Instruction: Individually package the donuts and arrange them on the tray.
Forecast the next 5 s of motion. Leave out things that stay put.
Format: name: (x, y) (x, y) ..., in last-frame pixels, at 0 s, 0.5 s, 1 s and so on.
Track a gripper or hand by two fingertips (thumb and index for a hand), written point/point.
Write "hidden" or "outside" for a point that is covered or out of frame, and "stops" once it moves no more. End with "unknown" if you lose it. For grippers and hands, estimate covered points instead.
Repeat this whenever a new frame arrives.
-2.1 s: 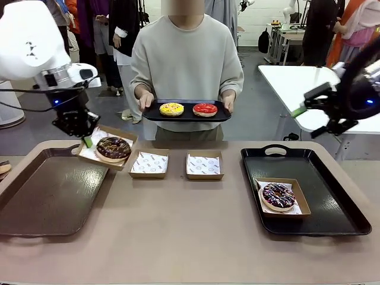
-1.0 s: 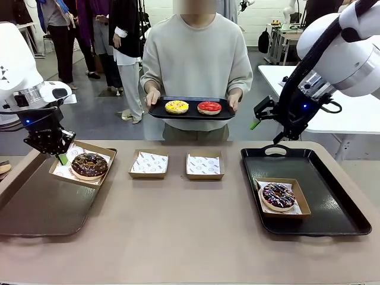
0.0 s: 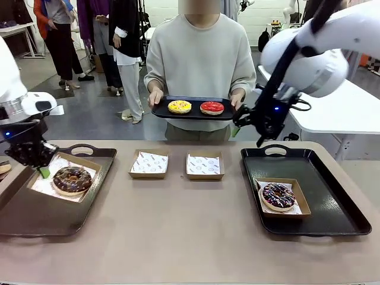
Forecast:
cardboard box with paper liner: (64, 178) (51, 189) (50, 193) (50, 194) (50, 194) (56, 191) (58, 197) (58, 198) (59, 200) (59, 202) (59, 205)
chocolate donut with sprinkles: (72, 181) (59, 192) (58, 195) (58, 196) (58, 196) (64, 194) (64, 199) (65, 201) (66, 202) (66, 204) (65, 205)
robot's left gripper: (47, 175)/(47, 175) (31, 189)/(31, 189) (30, 193)/(30, 193) (31, 193)/(30, 193) (31, 193)/(30, 193) (37, 190)/(36, 190) (38, 195)/(37, 195) (38, 196)/(38, 196) (39, 198)/(39, 198) (53, 197)/(26, 196) (53, 196)/(26, 195)
robot's right gripper: (258, 146)/(234, 136) (239, 144)/(216, 138) (230, 155)/(207, 152) (233, 157)/(209, 156) (233, 158)/(209, 156) (234, 159)/(211, 158) (234, 166)/(210, 164) (233, 167)/(210, 165) (234, 166)/(211, 164) (225, 168)/(220, 168) (223, 168)/(221, 168)

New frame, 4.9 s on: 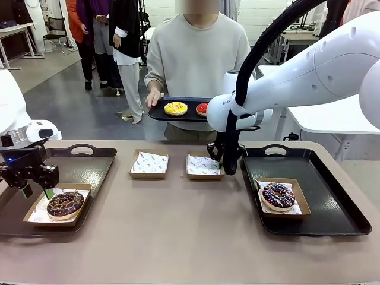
cardboard box with paper liner: (205, 165) (207, 165) (208, 160) (213, 138) (215, 126) stops
yellow donut with sprinkles: (176, 109) (176, 108) (176, 108) (176, 108) (175, 108) (175, 108) (185, 111) (207, 122) (211, 125) stops
red glazed donut: (208, 109) (208, 109) (209, 109) (209, 109) (208, 109) (206, 109) (206, 110) (206, 109) (203, 110) (200, 111) (198, 112)
small black serving tray: (191, 109) (191, 109) (191, 109) (192, 109) (191, 109) (190, 109) (189, 109) (189, 109) (186, 110) (183, 112) (181, 112)
hand on the left: (153, 105)/(148, 109) (154, 105)/(149, 109) (154, 105)/(149, 109) (154, 103)/(149, 109) (164, 100)/(157, 106) (181, 102)/(173, 106) (191, 107)/(186, 116) (214, 113)/(213, 126) (192, 112)/(189, 122) (157, 109)/(153, 114) (143, 108)/(138, 111)
hand on the right: (230, 107)/(234, 112) (230, 107)/(234, 112) (231, 107)/(235, 112) (230, 107)/(235, 112) (229, 107)/(233, 112) (228, 107)/(232, 112) (227, 107)/(232, 112) (227, 107)/(232, 112) (226, 108)/(230, 113) (224, 108)/(227, 113) (222, 109)/(225, 113)
robot's left gripper: (54, 196)/(25, 195) (54, 196)/(24, 195) (55, 193)/(26, 193) (36, 165)/(20, 179) (2, 161)/outside outside stops
robot's right gripper: (222, 168)/(222, 168) (222, 168)/(221, 168) (222, 164)/(222, 164) (233, 135)/(232, 135) (233, 125)/(232, 125) (230, 125)/(229, 125) stops

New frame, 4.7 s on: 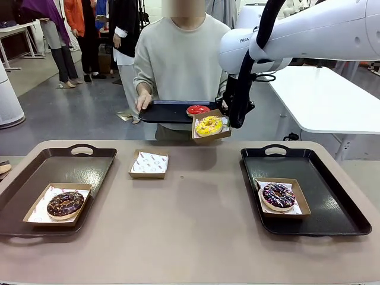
cardboard box with paper liner: (211, 126) (213, 125) (221, 124) (260, 121) (277, 130) (278, 140) (276, 143) stops
yellow donut with sprinkles: (209, 126) (210, 126) (219, 125) (254, 122) (271, 131) (273, 141) (271, 145) stops
red glazed donut: (198, 112) (197, 112) (198, 111) (203, 110) (207, 109) stops
small black serving tray: (182, 112) (181, 112) (181, 112) (185, 110) (190, 110) stops
hand on the left: (144, 108)/(138, 111) (142, 108)/(137, 111) (142, 108)/(137, 111) (147, 107)/(142, 110) (152, 106)/(147, 109) (154, 105)/(149, 109) stops
hand on the right: (223, 109)/(226, 113) (221, 109)/(225, 113) (221, 109)/(225, 113) (225, 108)/(229, 113) (229, 108)/(233, 113) stops
robot's left gripper: outside outside outside (22, 123)/(10, 141) (73, 117)/(53, 128) (107, 138)/(84, 142) (118, 149)/(95, 150) (133, 152)/(111, 150) (140, 151)/(118, 149) stops
robot's right gripper: (229, 125)/(229, 125) (229, 125)/(229, 125) (236, 122)/(235, 122) (276, 119)/(275, 119) (296, 132)/(295, 132) (294, 142)/(293, 142) stops

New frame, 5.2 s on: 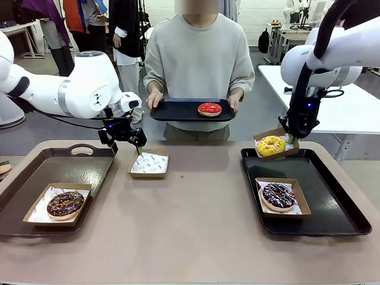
cardboard box with paper liner: (275, 144) (275, 149) (273, 153) (270, 157) (270, 159) (270, 161) (270, 163) stops
yellow donut with sprinkles: (271, 146) (270, 151) (268, 155) (265, 159) (265, 161) (265, 163) (266, 165) stops
robot's left gripper: (140, 153)/(117, 151) (144, 156)/(121, 156) (148, 158)/(125, 158) (146, 159)/(123, 160) (147, 160)/(124, 161) (148, 161)/(125, 162) (149, 161)/(126, 161) (149, 159)/(126, 160) (143, 162)/(133, 163) (139, 163)/(136, 163) (139, 162)/(137, 162)
robot's right gripper: (292, 143)/(291, 143) (290, 148)/(290, 148) (290, 151)/(290, 151) (285, 157)/(285, 157) (285, 159)/(284, 159) (285, 161)/(285, 161) (294, 161)/(276, 159) (296, 160)/(273, 157) stops

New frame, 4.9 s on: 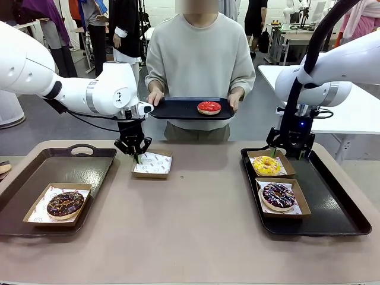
cardboard box with paper liner: (153, 164) (155, 152) (157, 141) (159, 129) (168, 128) (173, 126) (173, 125) (173, 125) (173, 126) (173, 127) (166, 125)
red glazed donut: (209, 108) (209, 108) (209, 108) (208, 109) (208, 109) (208, 109) (206, 108) (201, 101) (192, 111) (183, 121) (170, 125)
hand on the left: (156, 105)/(151, 108) (156, 105)/(151, 108) (156, 104)/(151, 107) (156, 104)/(151, 107) (163, 98)/(158, 104) (189, 94)/(182, 102) (217, 104)/(214, 109) (211, 96)/(207, 100) (188, 100)/(183, 104) (165, 103)/(160, 108) (149, 106)/(144, 112)
robot's left gripper: (140, 162)/(136, 162) (137, 162)/(137, 162) (138, 152)/(138, 152) (141, 125)/(141, 125) (153, 121)/(153, 121) stops
robot's right gripper: (296, 159)/(272, 156) (297, 157)/(273, 154) (299, 153)/(277, 144) (343, 159)/(327, 138) outside/(376, 137) outside stops

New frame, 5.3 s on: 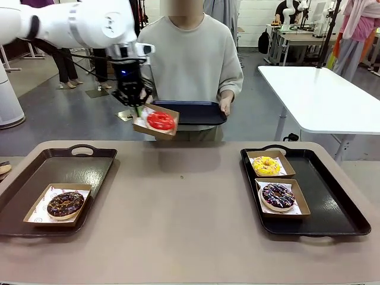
cardboard box with paper liner: (156, 122) (101, 123) (70, 135) (66, 137) (71, 140) (76, 143) (78, 149) (81, 156) (84, 161) (84, 163) (83, 166)
red glazed donut: (160, 122) (107, 125) (76, 135) (72, 138) (77, 141) (82, 144) (84, 150) (86, 158) (88, 164) stops
small black serving tray: (183, 113) (183, 115) (186, 113) (204, 109) (232, 101) (254, 95) (279, 93) (300, 96) (313, 100) (321, 105) (325, 109)
hand on the left: (147, 107)/(141, 112) (144, 110)/(139, 114) (145, 108)/(141, 113) (165, 107)/(161, 112) (197, 102)/(194, 108) (232, 99)/(227, 105) (273, 103)/(266, 107) (305, 108)/(298, 112) (324, 113)/(318, 117) (333, 116)/(329, 121) (338, 119)/(335, 124)
hand on the right: (223, 110)/(227, 115) (222, 112)/(226, 116) (224, 110)/(229, 115) (236, 102)/(242, 105) (252, 91)/(260, 93) (263, 84)/(273, 85) (272, 82)/(283, 82) (280, 85)/(290, 85) (289, 89)/(297, 90) (300, 94)/(306, 92) (305, 97)/(310, 95)
robot's left gripper: (139, 115)/(139, 115) (83, 118)/(83, 118) (48, 131)/(47, 131) (46, 133)/(46, 133) (50, 135)/(49, 135) (60, 140)/(60, 140) (61, 143)/(61, 143) (66, 153)/(66, 153) (68, 158)/(68, 158) (77, 156)/(60, 157) (74, 150)/(57, 150)

